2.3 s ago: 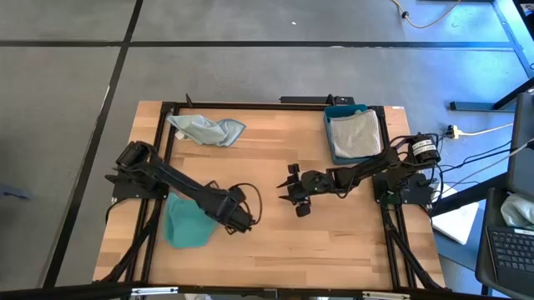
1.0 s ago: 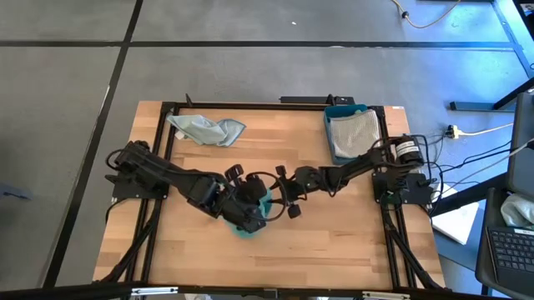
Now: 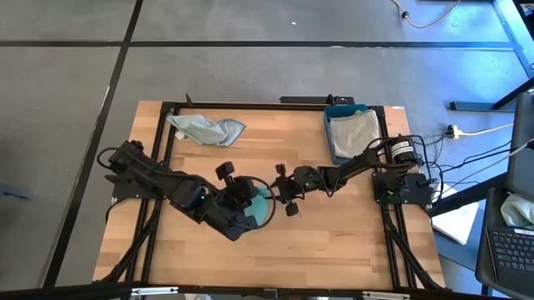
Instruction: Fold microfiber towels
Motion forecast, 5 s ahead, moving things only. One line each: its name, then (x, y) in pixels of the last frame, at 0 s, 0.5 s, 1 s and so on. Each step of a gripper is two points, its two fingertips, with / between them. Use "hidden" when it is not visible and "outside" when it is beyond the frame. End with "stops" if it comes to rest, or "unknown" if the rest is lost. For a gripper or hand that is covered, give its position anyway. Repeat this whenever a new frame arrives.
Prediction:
teal microfiber towel: (252, 206) (247, 192) (249, 170) (264, 171) (283, 161) (275, 173) (275, 171) stops
robot's left gripper: (257, 190)/(257, 190) (237, 185)/(237, 185) (234, 194)/(234, 194) (220, 201)/(220, 201) (238, 195)/(238, 195) (265, 167)/(270, 174) (275, 142)/(281, 150) (286, 140)/(291, 150) (289, 145)/(293, 155) (283, 144)/(287, 153) (276, 141)/(280, 150)
robot's right gripper: (265, 198)/(263, 191) (261, 163)/(261, 163) (262, 132)/(262, 132) (285, 136)/(285, 136) (286, 142)/(286, 142) (279, 155)/(279, 155) (282, 144)/(282, 144) (287, 143)/(287, 142) (289, 138)/(289, 138) (287, 140)/(287, 140) (290, 137)/(290, 137)

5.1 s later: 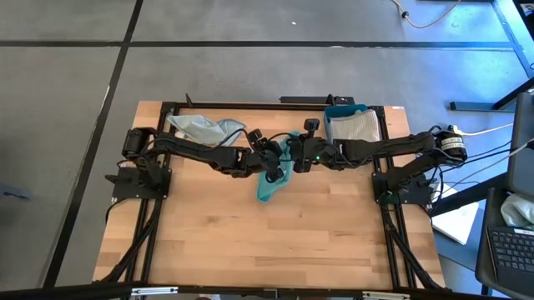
robot's left gripper: (276, 142)/(281, 151) (282, 145)/(287, 154) (284, 145)/(289, 153) (277, 140)/(282, 147) (271, 139)/(276, 147) (269, 139)/(273, 146) (266, 137)/(270, 145) (261, 138)/(266, 146) (257, 143)/(261, 151) (254, 151)/(258, 159) (254, 155)/(258, 163)

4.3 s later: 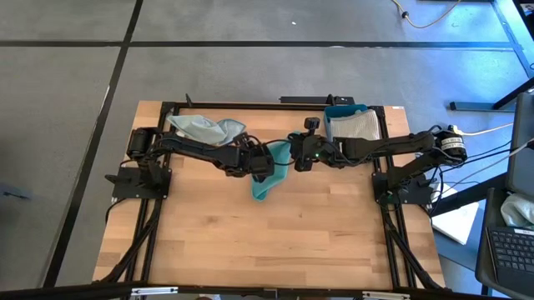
teal microfiber towel: (272, 166) (272, 166) (271, 166) (269, 166) (266, 165) (260, 156) (254, 144) (252, 134) (268, 140) (271, 162) (278, 190)
robot's left gripper: (256, 146)/(260, 154) (254, 155)/(258, 163) (254, 159)/(258, 167) (254, 164)/(255, 165) (238, 155)/(238, 155) (224, 131)/(224, 131) (219, 115)/(219, 115) (217, 119)/(217, 119) (216, 117)/(216, 117) (241, 136)/(241, 136) (267, 160)/(268, 167)
robot's right gripper: (291, 136)/(291, 136) (291, 137)/(292, 136) (292, 137)/(292, 137) (292, 137)/(292, 137) (294, 135)/(294, 135) (287, 137)/(287, 136) (285, 109)/(285, 109) (295, 98)/(295, 98) (287, 114)/(287, 113) (277, 151)/(277, 151) (305, 202)/(305, 201)

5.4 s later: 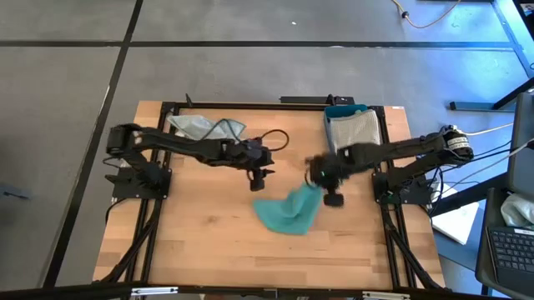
robot's left gripper: (274, 164)/(274, 172) (298, 179)/(295, 186) (306, 192)/(301, 197) (306, 207)/(300, 212) (309, 205)/(307, 207) (302, 215)/(302, 215) (308, 208)/(305, 212) (317, 207)/(313, 213) (315, 202)/(312, 208) (316, 194)/(314, 200) (314, 187)/(313, 193)
robot's right gripper: (320, 186)/(320, 186) (316, 201)/(316, 200) (313, 209)/(313, 208) (306, 204)/(305, 204) (321, 211)/(321, 211) (321, 210)/(321, 210) (317, 208)/(317, 207) (314, 202)/(314, 202) (314, 199)/(314, 199) (316, 196)/(316, 196) (314, 191)/(314, 190)

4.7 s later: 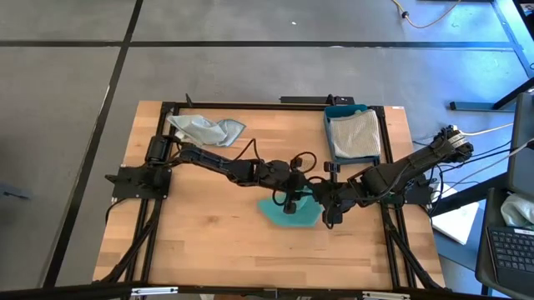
teal microfiber towel: (291, 208) (290, 205) (291, 204) (292, 203) (292, 203) (292, 201) (292, 199) stops
robot's left gripper: (316, 188)/(315, 194) (314, 186)/(313, 194) (316, 184)/(315, 191) (315, 188)/(315, 189) (315, 186)/(315, 186) (315, 184)/(315, 184) (314, 184)/(314, 184) (312, 183)/(312, 183) stops
robot's right gripper: (315, 192)/(315, 192) (314, 191)/(314, 190) (314, 191)/(314, 190) (317, 193)/(317, 192) (319, 198)/(319, 191) (318, 194)/(320, 185) (318, 190)/(321, 178) stops

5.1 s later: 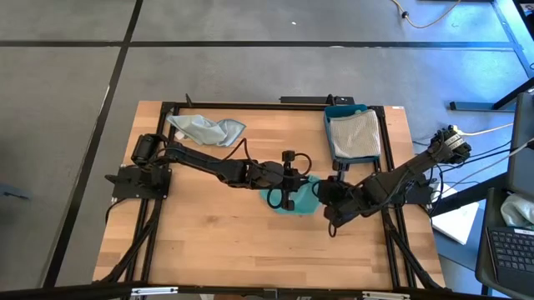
teal microfiber towel: (291, 196) (291, 196) (292, 200) (296, 204) (308, 202) (298, 208) (300, 207) stops
robot's left gripper: (312, 180)/(312, 180) (312, 180)/(312, 180) (306, 178)/(306, 181) (309, 184)/(303, 192) (308, 173)/(303, 181) (308, 189)/(302, 198) (305, 191)/(299, 198) (294, 197)/(289, 204) (281, 195)/(278, 202) (282, 188)/(279, 195) (286, 189)/(283, 196)
robot's right gripper: (320, 183)/(320, 181) (322, 180)/(322, 180) (321, 190)/(321, 190) (318, 200)/(318, 200) (317, 182)/(317, 182) (308, 187)/(308, 186) (313, 183)/(313, 183) stops

